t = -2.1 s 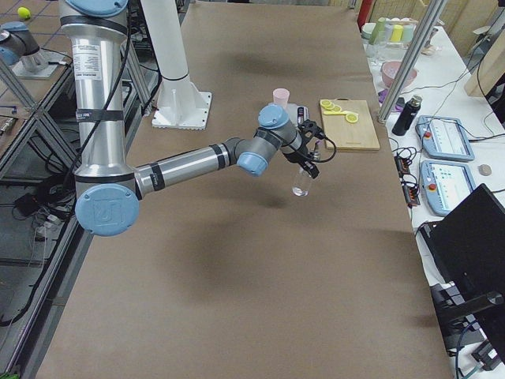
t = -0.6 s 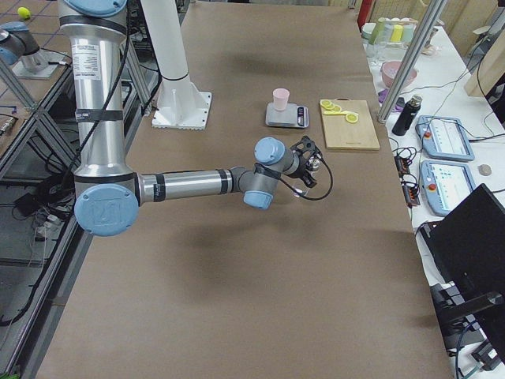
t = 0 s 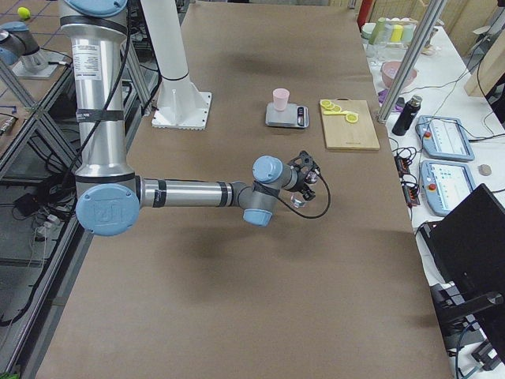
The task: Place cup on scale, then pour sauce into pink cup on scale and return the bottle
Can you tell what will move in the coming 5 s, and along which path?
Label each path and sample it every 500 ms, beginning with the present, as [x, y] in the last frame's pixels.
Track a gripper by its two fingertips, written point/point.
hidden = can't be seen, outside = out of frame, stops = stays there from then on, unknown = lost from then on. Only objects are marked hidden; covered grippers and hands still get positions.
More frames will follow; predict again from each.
clear glass sauce bottle: [305, 188] [302, 188] [299, 189] [297, 189] [295, 187] stops
robot's right gripper: [303, 181]/[313, 193] [303, 186]/[313, 197] [298, 183]/[309, 193] [294, 183]/[306, 192] [290, 180]/[304, 188] [288, 178]/[302, 185] stops

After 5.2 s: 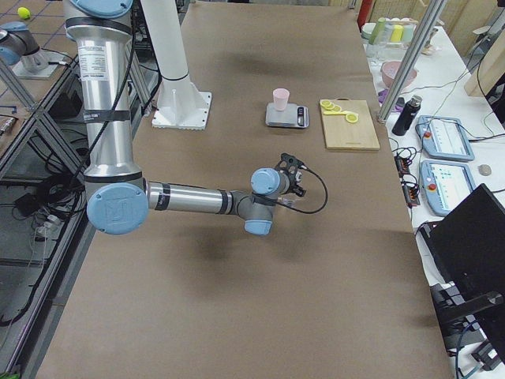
robot's right gripper: [285, 181]/[301, 190] [283, 182]/[300, 192] [279, 182]/[298, 193] [273, 187]/[292, 199] [271, 194]/[290, 209] [282, 205]/[298, 224] [297, 216]/[307, 241] [304, 222]/[307, 250] [303, 238]/[302, 266] [306, 245]/[303, 273] [304, 255]/[304, 283]

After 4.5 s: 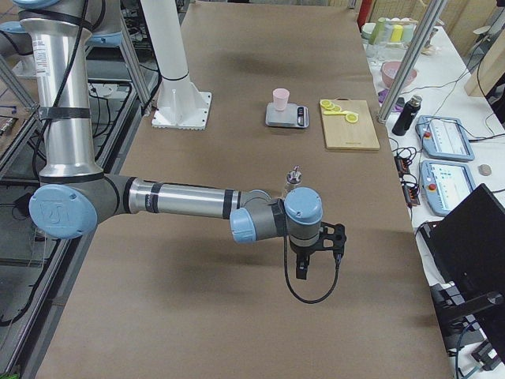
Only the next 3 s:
robot's right gripper: [306, 246]/[303, 274] [304, 256]/[304, 285] [303, 266]/[305, 295] [302, 268]/[304, 296] [301, 265]/[302, 293] [302, 261]/[303, 290] [296, 256]/[296, 285]

